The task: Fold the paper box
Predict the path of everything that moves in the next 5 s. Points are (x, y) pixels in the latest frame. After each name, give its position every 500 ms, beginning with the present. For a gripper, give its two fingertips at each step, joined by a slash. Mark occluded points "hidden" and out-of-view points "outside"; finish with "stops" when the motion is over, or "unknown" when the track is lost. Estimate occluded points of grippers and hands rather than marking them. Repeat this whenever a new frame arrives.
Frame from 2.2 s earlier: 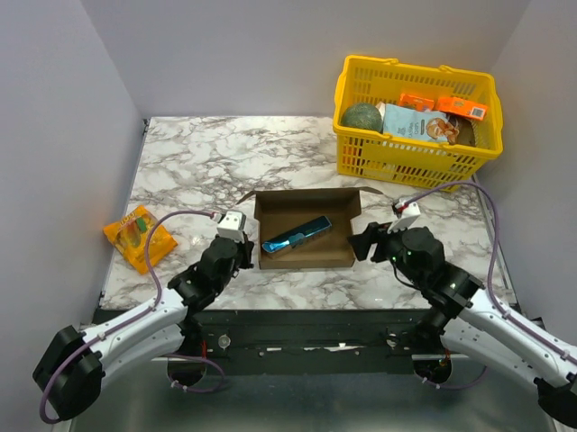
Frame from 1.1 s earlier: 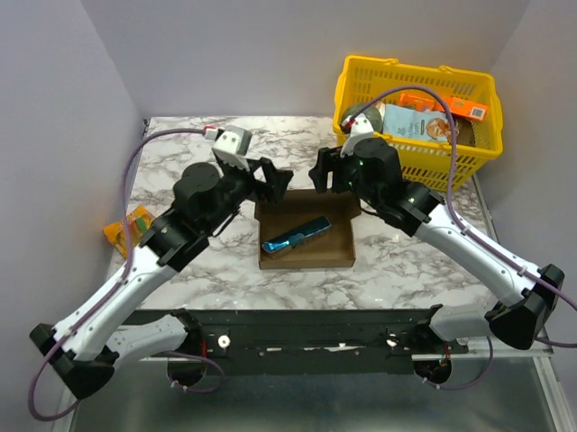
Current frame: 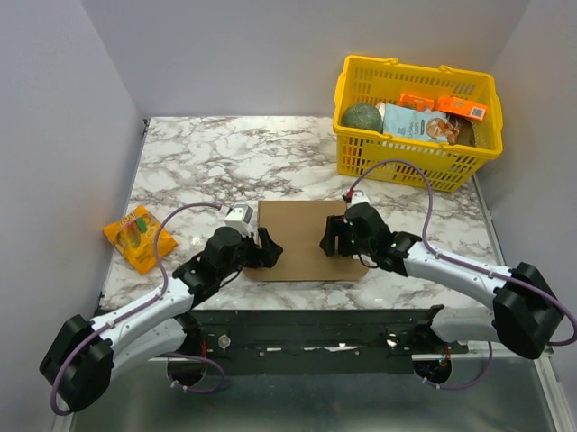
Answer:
brown cardboard box: (305, 241) (305, 241) (305, 241) (299, 240) (291, 238) (293, 237) (297, 236) (300, 234) (298, 231) (292, 224) (291, 224)
robot's left gripper: (259, 245)/(281, 248) (254, 216)/(280, 221) (243, 222)/(266, 222) (241, 234)/(264, 232) (227, 233)/(249, 227) (220, 228)/(242, 221) (228, 232)/(248, 224) (237, 232)/(255, 224) (253, 229)/(268, 224) (247, 217)/(261, 214) (249, 208)/(260, 206)
robot's right gripper: (321, 245)/(341, 242) (322, 228)/(348, 223) (346, 237)/(370, 238) (334, 248)/(351, 251) (329, 246)/(336, 248) (335, 243)/(341, 246) (341, 240)/(345, 245) (346, 237)/(351, 240) (334, 238)/(346, 244) (322, 239)/(332, 244) (320, 246)/(328, 251)

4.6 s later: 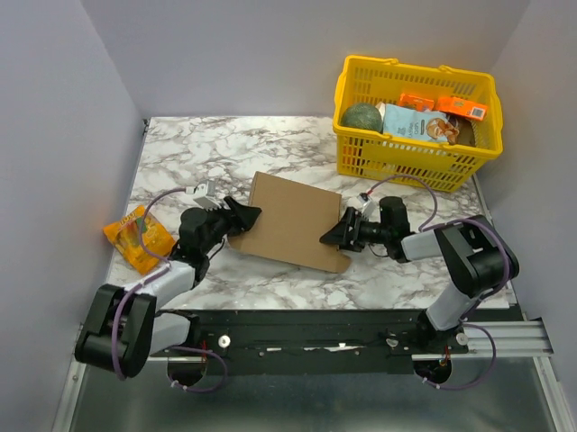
brown cardboard box: (291, 222) (292, 224) (297, 227) (297, 228) (300, 229) (302, 230) (302, 231) (299, 234) (302, 237) (299, 240) (298, 240)
robot's left gripper: (247, 210)/(261, 208) (249, 207)/(260, 205) (260, 200)/(269, 200) (263, 201)/(275, 201) (270, 200)/(276, 200) (270, 201)/(282, 201) (272, 202)/(281, 202) (268, 206)/(275, 206) (259, 233)/(266, 232) (254, 247)/(276, 244) (248, 250)/(268, 246)
robot's right gripper: (321, 240)/(331, 246) (320, 247)/(328, 253) (321, 255)/(327, 260) (320, 257)/(326, 262) (321, 259)/(328, 263) (322, 260)/(329, 264) (323, 260)/(331, 265) (323, 259)/(333, 263) (329, 248)/(345, 253) (330, 244)/(342, 247) (333, 241)/(341, 245)

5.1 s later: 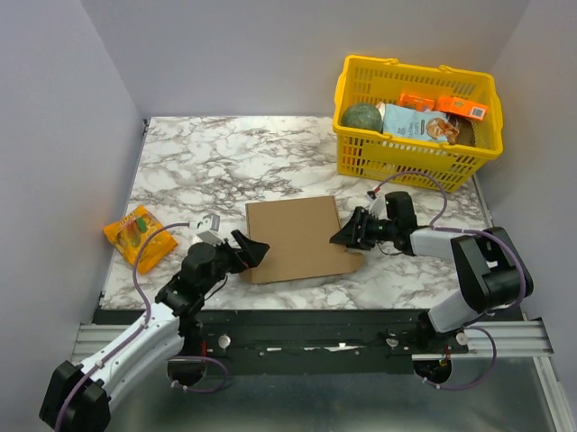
brown cardboard box: (298, 240) (300, 237) (301, 235) (302, 233) (309, 228) (307, 223) (307, 227) (308, 234) (312, 240) stops
robot's left gripper: (247, 250)/(267, 245) (246, 250)/(263, 242) (251, 253)/(267, 244) (257, 252)/(269, 245) (263, 241)/(273, 234) (260, 234)/(269, 227) (262, 241)/(271, 232) (261, 246)/(269, 235) (265, 255)/(270, 241) (266, 255)/(271, 242) (244, 221)/(255, 209)
robot's right gripper: (334, 241)/(342, 245) (338, 240)/(345, 245) (339, 240)/(345, 246) (340, 240)/(346, 245) (338, 241)/(353, 243) (326, 251)/(350, 236) (282, 269)/(299, 240) (278, 267)/(295, 240) (286, 265)/(301, 240) (291, 258)/(302, 239) (296, 260)/(306, 240)

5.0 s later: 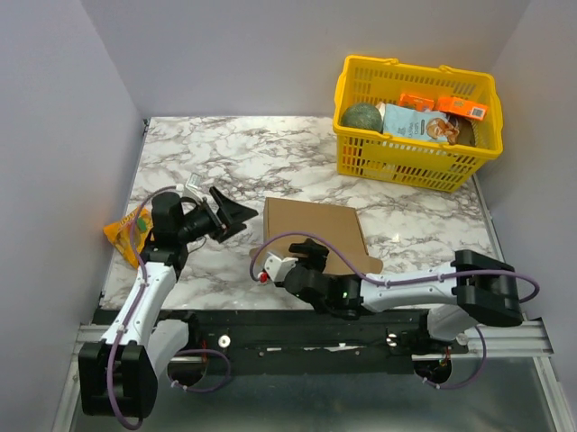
brown cardboard box: (315, 239) (317, 244) (320, 243) (324, 234) (324, 228) (324, 227) (324, 227) (323, 227) (322, 226) (322, 223) (325, 220)
robot's left gripper: (247, 224)/(257, 212) (221, 204)/(240, 201) (221, 215)/(241, 212) (223, 211)/(242, 210) (228, 200)/(248, 205) (246, 186)/(267, 204) (256, 189)/(273, 207) (257, 196)/(269, 206) (266, 203)/(266, 203) (268, 200)/(268, 200) (273, 199)/(273, 199)
robot's right gripper: (296, 260)/(306, 240) (293, 256)/(303, 232) (303, 258)/(310, 235) (300, 247)/(310, 216) (296, 220)/(314, 191) (347, 201)/(375, 186) (375, 221)/(401, 212) (384, 219)/(398, 214) (390, 216)/(391, 216) (389, 216)/(389, 216) (384, 217)/(384, 217)

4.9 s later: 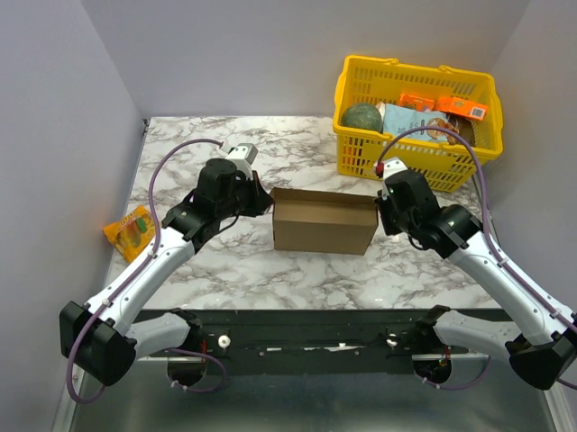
robot's left gripper: (273, 199)/(273, 199) (273, 200)/(273, 200) (273, 200)/(273, 200) (273, 200)/(273, 200) (272, 201)/(272, 201) (274, 198)/(274, 198) (275, 191)/(275, 191) stops
robot's right gripper: (385, 217)/(385, 217) (380, 215)/(380, 215) (376, 210)/(376, 210) (386, 206)/(404, 203) (383, 204)/(401, 198) (386, 202)/(386, 202) (381, 202)/(381, 202) (377, 202)/(377, 202) stops

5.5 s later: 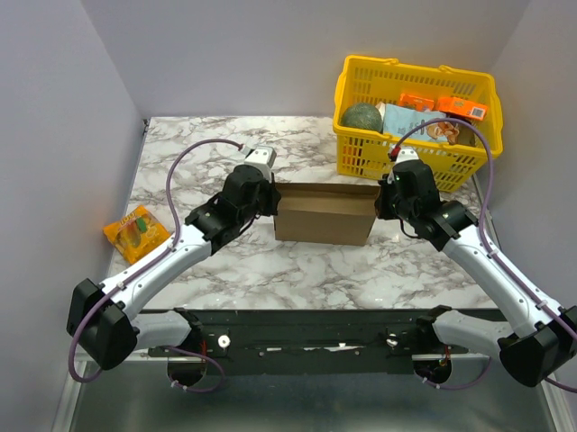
robot's left gripper: (279, 196)/(280, 196) (272, 200)/(279, 202) (266, 197)/(276, 200) (262, 194)/(274, 197) (256, 201)/(266, 203) (263, 203)/(263, 203) (268, 202)/(268, 202) stops

